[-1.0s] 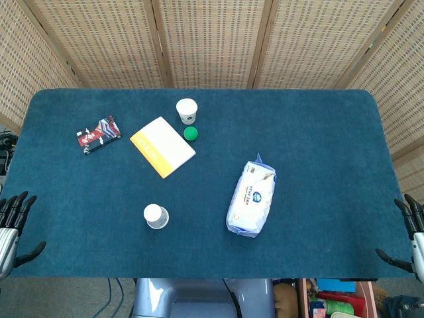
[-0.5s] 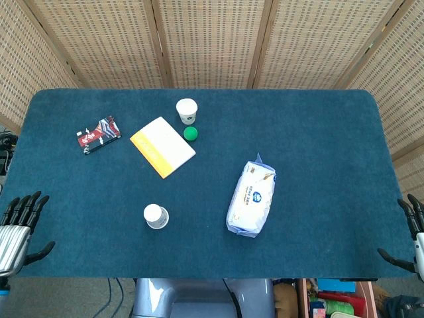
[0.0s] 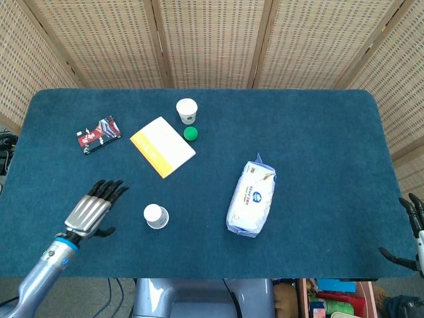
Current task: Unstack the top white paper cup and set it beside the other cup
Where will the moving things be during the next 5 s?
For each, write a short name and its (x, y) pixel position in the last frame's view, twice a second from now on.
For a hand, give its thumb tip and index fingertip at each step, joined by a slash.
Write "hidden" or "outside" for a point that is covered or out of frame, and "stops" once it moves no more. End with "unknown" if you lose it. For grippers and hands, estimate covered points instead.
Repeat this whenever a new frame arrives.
white paper cup: (156, 216) (156, 216) (156, 216) (156, 216) (156, 215) (153, 213) (147, 209) (130, 196) (124, 202) (126, 209) (128, 210)
left robot hand: (115, 229)/(128, 187) (150, 225)/(162, 197) (151, 226)/(161, 202) (152, 225)/(160, 203) (152, 223)/(159, 203) (148, 222)/(156, 201) (141, 218)/(149, 196) (125, 206)/(131, 183) (119, 210)/(124, 189) (121, 216)/(127, 189) (108, 210)/(111, 170)

